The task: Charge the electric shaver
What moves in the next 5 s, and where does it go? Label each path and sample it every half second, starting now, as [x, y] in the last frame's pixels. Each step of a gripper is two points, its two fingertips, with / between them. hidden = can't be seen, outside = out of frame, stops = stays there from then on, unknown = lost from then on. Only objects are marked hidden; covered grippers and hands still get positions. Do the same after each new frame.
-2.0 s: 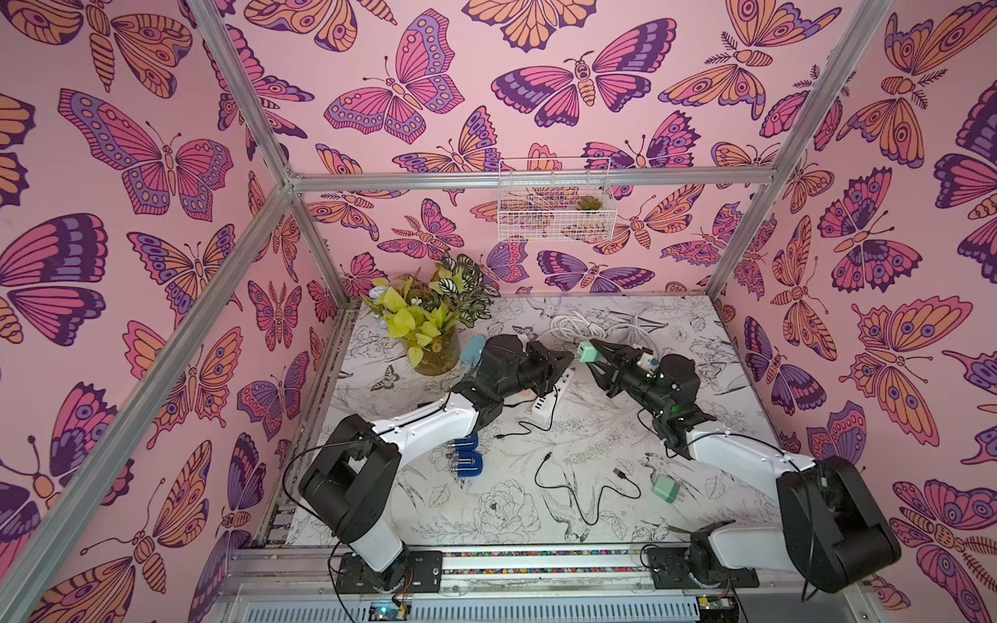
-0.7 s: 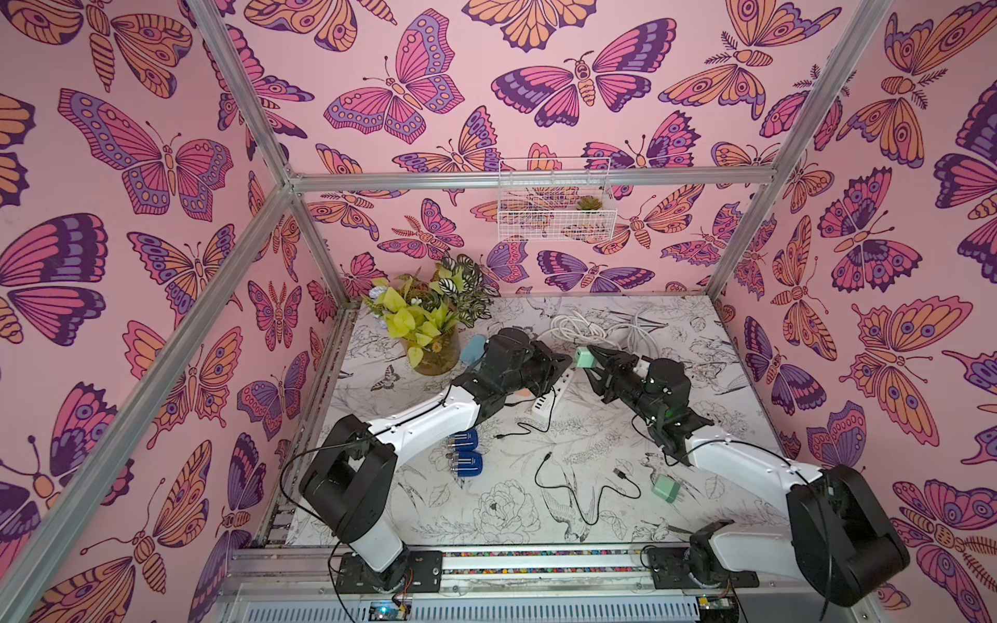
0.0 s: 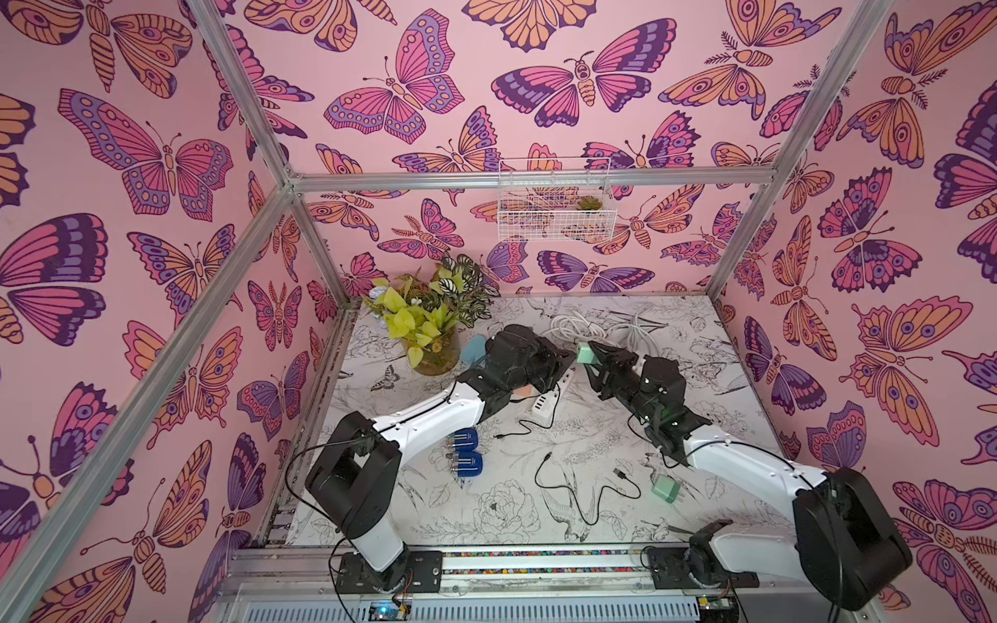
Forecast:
green charger adapter: [586, 354] [581, 352] [587, 353] [585, 355] [583, 357] [583, 359] [584, 361] [584, 360] [575, 359] [562, 357] [558, 368]
black charging cable: [544, 419] [542, 419] [551, 415] [549, 419] [546, 420] [542, 416] [543, 420] [568, 416] stops
robot's left gripper: [575, 358]/[576, 356] [570, 356]/[571, 354] [554, 375]/[567, 358] [546, 365]/[565, 367] [565, 360]/[580, 364] [558, 359]/[582, 364] [561, 362]/[581, 367] [576, 364]/[584, 366] [576, 364]/[584, 366] [551, 362]/[560, 363] [552, 369]/[561, 371]
robot's right gripper: [588, 343]/[583, 358] [582, 341]/[577, 356] [594, 340]/[590, 356] [582, 341]/[579, 359] [582, 347]/[578, 366] [582, 350]/[578, 368] [582, 352]/[578, 370] [583, 350]/[580, 368] [584, 351]/[579, 369] [607, 354]/[610, 380] [609, 379]/[624, 397]

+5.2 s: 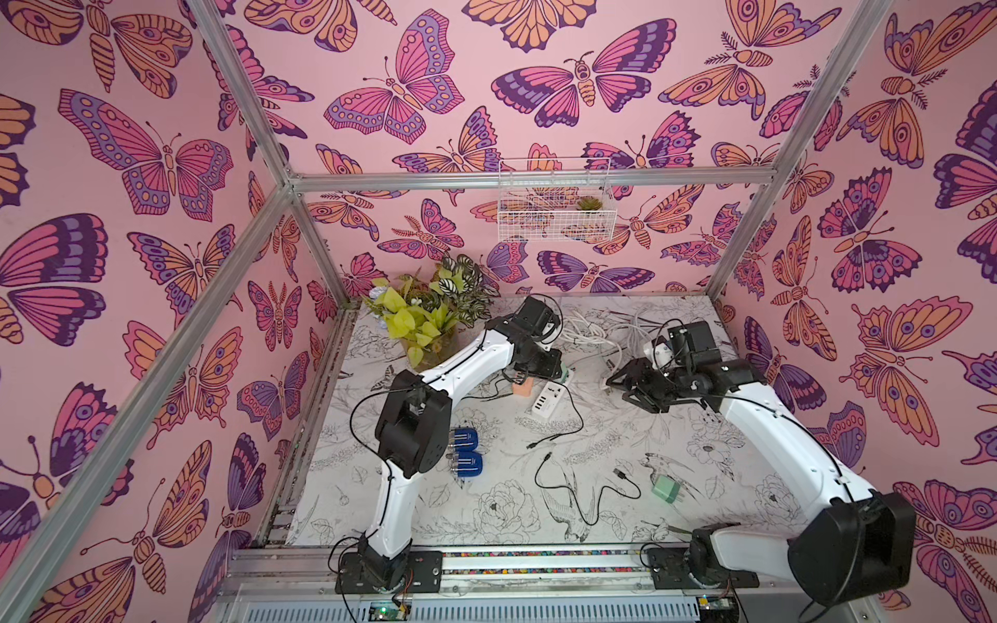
black charging cable: [570, 416] [573, 416] [574, 416] [576, 416] [576, 416] [565, 422] [558, 427] [548, 430] [534, 434] stops
robot's left gripper: [553, 373]/[561, 375] [558, 372]/[567, 375] [561, 370]/[569, 373] [558, 372]/[567, 375] [560, 371]/[568, 374] [558, 373]/[567, 376] [558, 374]/[567, 377] [559, 375]/[568, 378] [546, 377]/[570, 388] [550, 358]/[578, 364] [466, 395]/[482, 385]
robot's right gripper: [607, 382]/[622, 396] [605, 382]/[618, 393] [605, 381]/[618, 394] [606, 381]/[618, 393] [607, 383]/[619, 395] [608, 384]/[620, 397] [609, 385]/[620, 397] [610, 388]/[621, 401] [610, 388]/[623, 403] [599, 396]/[613, 405] [526, 429]/[541, 426]

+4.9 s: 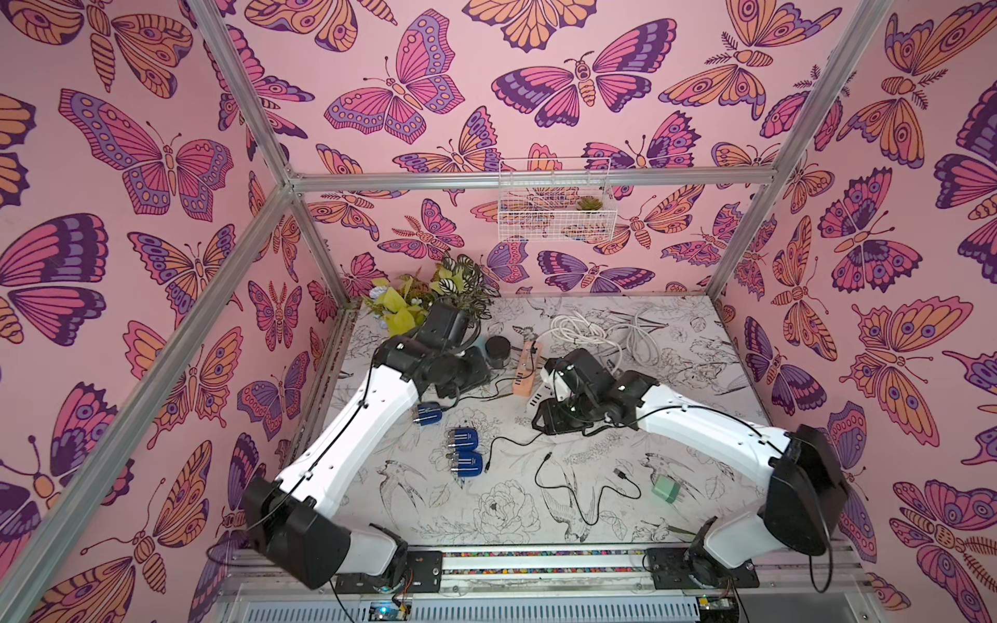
black charging cable: [530, 431] [523, 430] [520, 424] [525, 411] [568, 407] [570, 403] [572, 403] [567, 398] [556, 390] stops
robot's left gripper: [474, 382]/[492, 374] [458, 421]/[470, 408] [458, 423]/[469, 410] [465, 422]/[475, 401] [498, 413]/[496, 383] [502, 413]/[500, 387] [501, 397]/[500, 391] [500, 383]/[499, 381] [511, 341]/[510, 340] [523, 340]/[523, 339] [525, 339]/[526, 338]
robot's right gripper: [533, 425]/[548, 423] [509, 439]/[522, 429] [508, 446]/[516, 438] [519, 427]/[520, 427] [533, 391]/[534, 390] [535, 389]/[535, 388] [536, 389]/[537, 389] [535, 390]/[541, 390] [542, 361]/[549, 374] [526, 344]/[527, 361] [529, 343]/[529, 351]

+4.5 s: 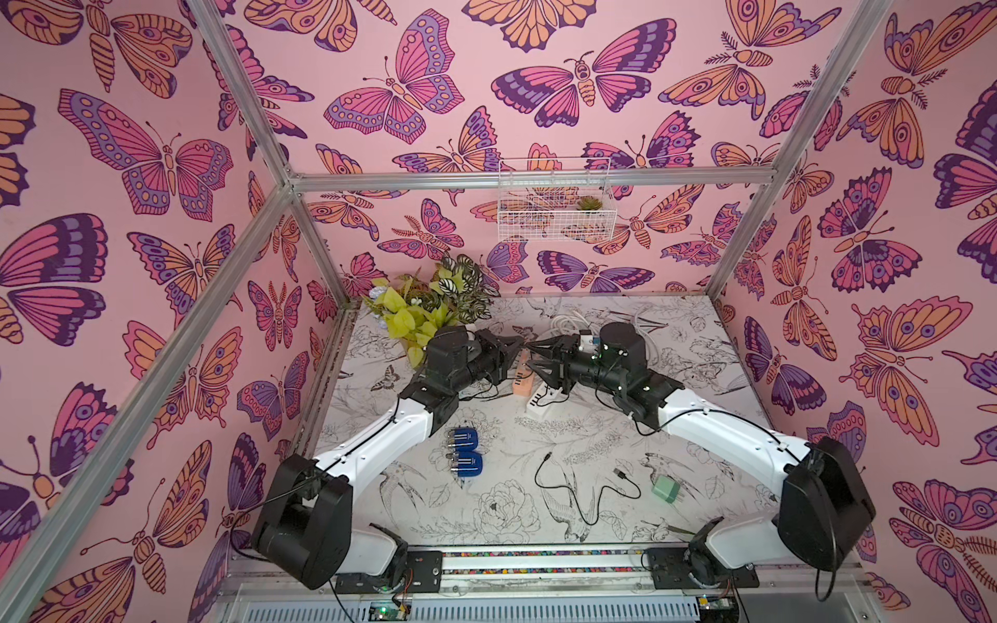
black charging cable: [551, 389] [553, 389] [555, 388] [556, 388] [558, 389] [566, 396] [569, 397] [572, 398] [579, 400] [584, 403] [587, 405]
robot's left gripper: [523, 340]/[523, 339] [526, 339]/[526, 337] [527, 341]/[527, 339] [527, 340]/[527, 338] [511, 363]/[514, 347] [463, 427]/[467, 403] [463, 445]/[464, 421] [464, 448]/[465, 425] [463, 446]/[465, 423] [457, 455]/[461, 430] [449, 462]/[454, 441]
robot's right gripper: [526, 345]/[527, 361] [529, 343]/[529, 351] [528, 343]/[528, 348] [526, 342]/[526, 345] [527, 349]/[527, 351] [536, 373]/[537, 374] [535, 377]/[535, 378] [536, 378]/[537, 379] [542, 383]/[542, 385] [546, 388]/[546, 389] [547, 392]/[547, 393]

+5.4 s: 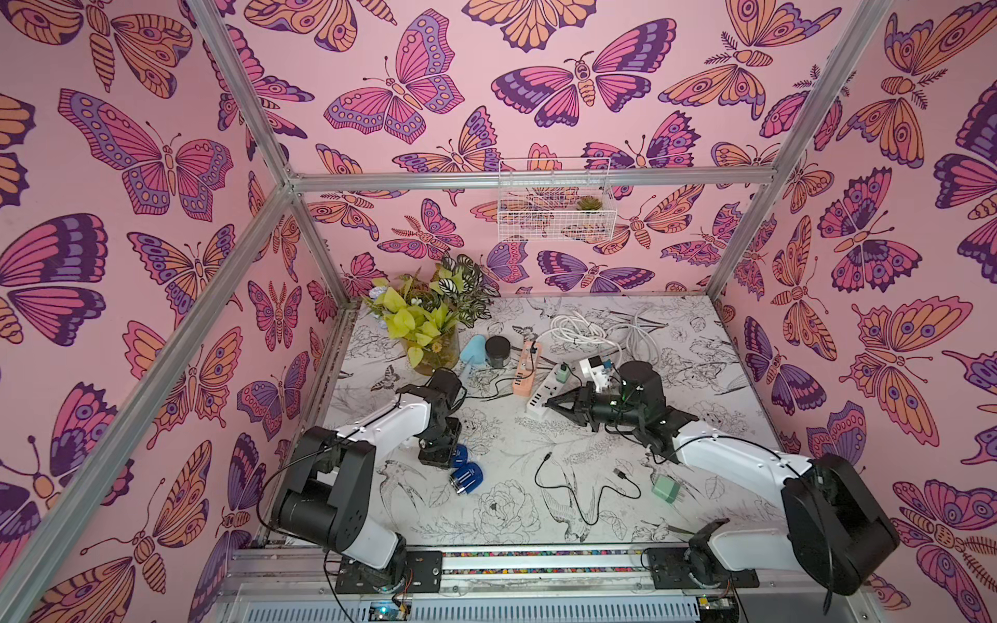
blue electric shaver: [452, 455] [450, 458] [447, 463] [448, 454] [447, 452] [456, 439] [467, 422] [472, 413] [477, 403] [484, 393] [490, 392]
robot's left gripper: [446, 468]/[452, 446] [444, 470]/[451, 448] [440, 475]/[447, 453] [440, 465]/[447, 443] [439, 464]/[447, 442] [446, 456]/[454, 434] [462, 435]/[468, 411] [467, 427]/[472, 403] [471, 414]/[475, 390] [479, 408]/[483, 383] [487, 405]/[490, 381]
robot's right gripper: [548, 403]/[549, 404] [545, 406]/[546, 408] [544, 408]/[544, 409] [550, 399]/[551, 400] [553, 401]/[554, 402] [555, 405]/[556, 406] [558, 399]/[559, 400] [556, 400]/[557, 400] [555, 399]/[556, 400] [541, 389]/[542, 389] [518, 390]/[519, 390]

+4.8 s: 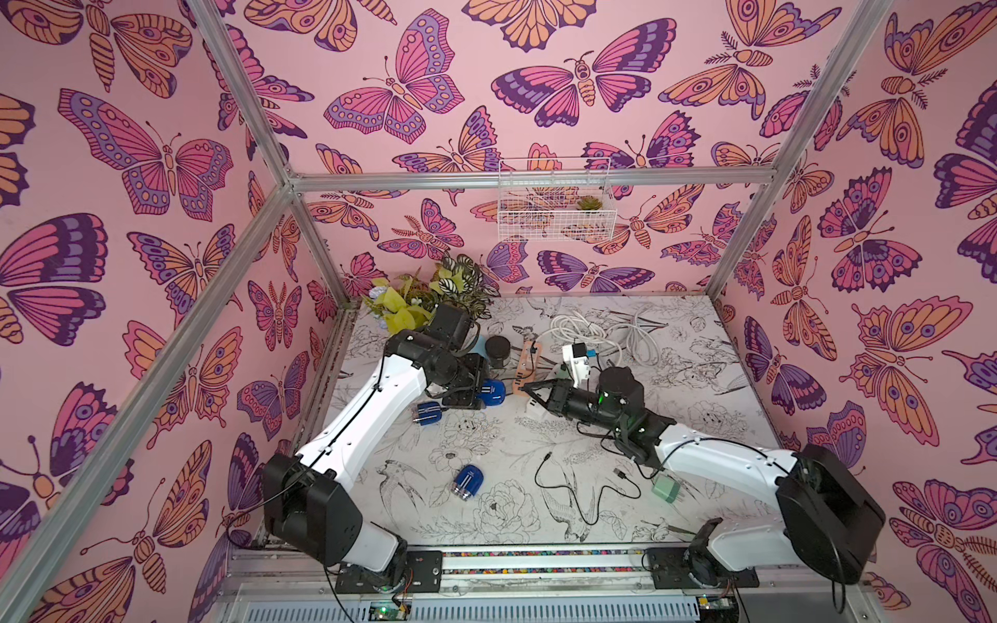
black charging cable: [576, 405] [570, 405] [569, 405] [567, 405] [566, 405] [567, 405] [569, 405] [564, 402] [563, 401] [559, 396] [551, 387]

